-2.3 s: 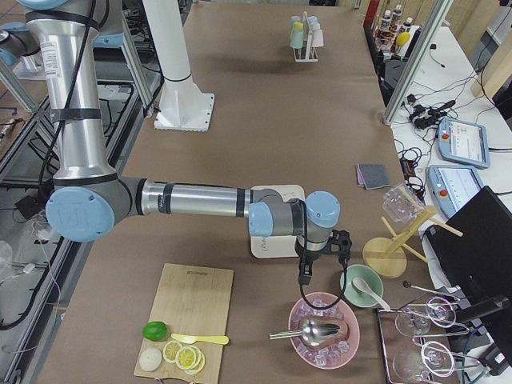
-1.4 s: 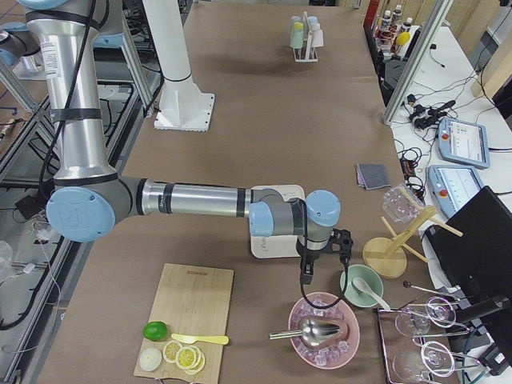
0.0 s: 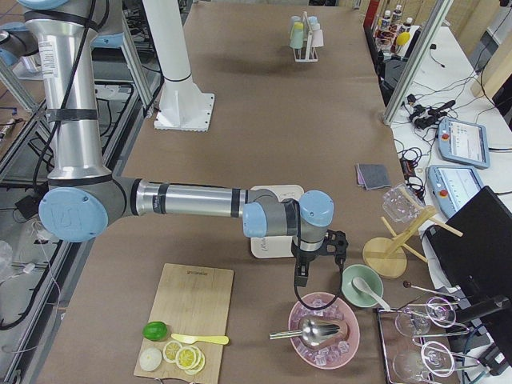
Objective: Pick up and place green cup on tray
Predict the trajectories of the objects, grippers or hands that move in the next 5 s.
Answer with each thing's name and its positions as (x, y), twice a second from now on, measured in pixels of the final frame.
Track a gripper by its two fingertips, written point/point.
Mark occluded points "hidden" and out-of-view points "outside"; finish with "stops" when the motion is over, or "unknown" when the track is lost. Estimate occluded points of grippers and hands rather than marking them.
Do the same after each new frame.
cream rectangular tray: (278, 222) (278, 222) (278, 222) (278, 222) (278, 222) (280, 217) (283, 213) (288, 202) (297, 156) (292, 127) (280, 118)
robot's left gripper: outside outside outside outside outside/(280, 3) outside/(280, 9) outside/(282, 8) outside/(283, 8) (295, 7)/(282, 13) (292, 14)/(278, 17) (292, 25)/(278, 25)
robot's right gripper: (300, 255)/(299, 282) (292, 255)/(291, 281) (293, 252)/(293, 277) (290, 243)/(290, 266) (288, 247)/(287, 270) (285, 249)/(285, 266) (285, 256)/(285, 258) (290, 235)/(290, 236) (305, 177)/(305, 178) (288, 142)/(288, 142) (276, 131)/(276, 132)

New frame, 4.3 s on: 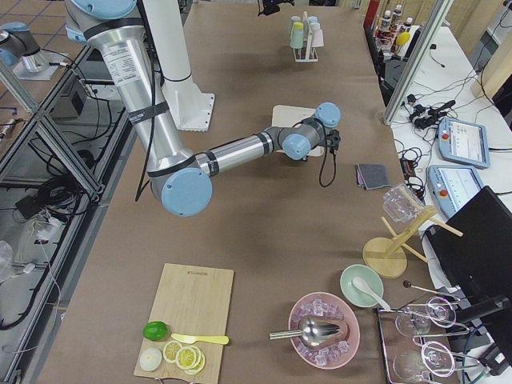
cream rectangular tray: (298, 130) (285, 122) (273, 114) (269, 112) stops
robot's left gripper: (293, 10)/(280, 15) (291, 20)/(278, 22) (293, 27)/(280, 26) (294, 30)/(282, 27) (295, 35)/(284, 31) (297, 40)/(286, 34) (298, 43)/(288, 37) (300, 45)/(290, 40) stops
robot's right gripper: (297, 153)/(297, 154) (280, 133)/(280, 134) (273, 131)/(273, 131) (271, 130)/(271, 131) (276, 131)/(275, 142) (291, 160)/(288, 178) (282, 220)/(278, 242) (262, 263)/(259, 291) (265, 270)/(263, 298) (273, 265)/(271, 293) (274, 264)/(272, 292)

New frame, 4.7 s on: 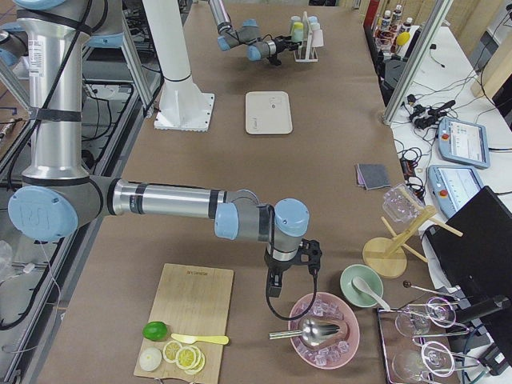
pale green cup: (297, 39) (297, 39) (297, 39) (297, 38) (297, 32) (298, 25) (299, 21) (300, 24) (300, 35) (299, 53) (289, 62)
robot's left gripper: (301, 47)/(292, 42) (301, 48)/(292, 43) (301, 48)/(293, 43) (301, 47)/(294, 43) (301, 43)/(294, 39) (300, 35)/(293, 31) (302, 30)/(295, 27) (305, 32)/(298, 32) (305, 38)/(298, 41) (304, 55)/(297, 61) (293, 70)/(284, 76)

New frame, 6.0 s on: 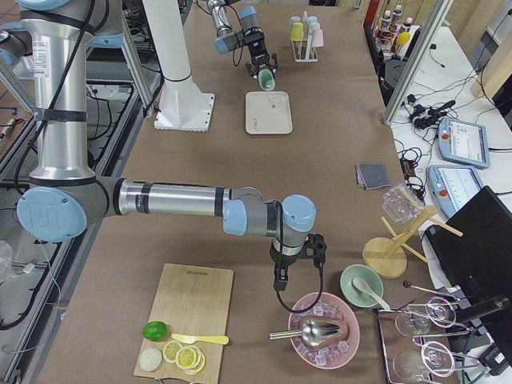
pale green cup: (266, 79) (266, 85) (267, 91) (268, 96) (269, 98) (268, 101) stops
robot's left gripper: (274, 84)/(261, 88) (273, 88)/(259, 92) (273, 95)/(261, 98) (274, 100)/(262, 102) (275, 102)/(263, 104) (275, 105)/(263, 106) (275, 106)/(263, 108) (277, 105)/(262, 107) (277, 104)/(261, 107) (277, 101)/(260, 103) (286, 94)/(268, 99)

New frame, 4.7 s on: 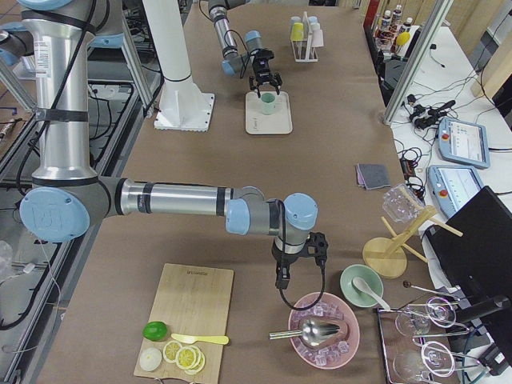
robot's left gripper: (278, 99)/(261, 101) (293, 89)/(276, 96) (310, 74)/(294, 84) (323, 55)/(310, 69) (321, 55)/(308, 68) (323, 42)/(310, 52) (317, 14)/(308, 22) (295, 3)/(290, 9) (280, 2)/(276, 8) (276, 1)/(273, 6) outside/(274, 1)
robot's right gripper: (279, 257)/(279, 284) (280, 256)/(280, 283) (280, 255)/(281, 282) (281, 255)/(282, 282) (284, 253)/(286, 280) (285, 253)/(286, 279) (288, 249)/(290, 276) (290, 247)/(293, 273) (291, 241)/(291, 268) stops

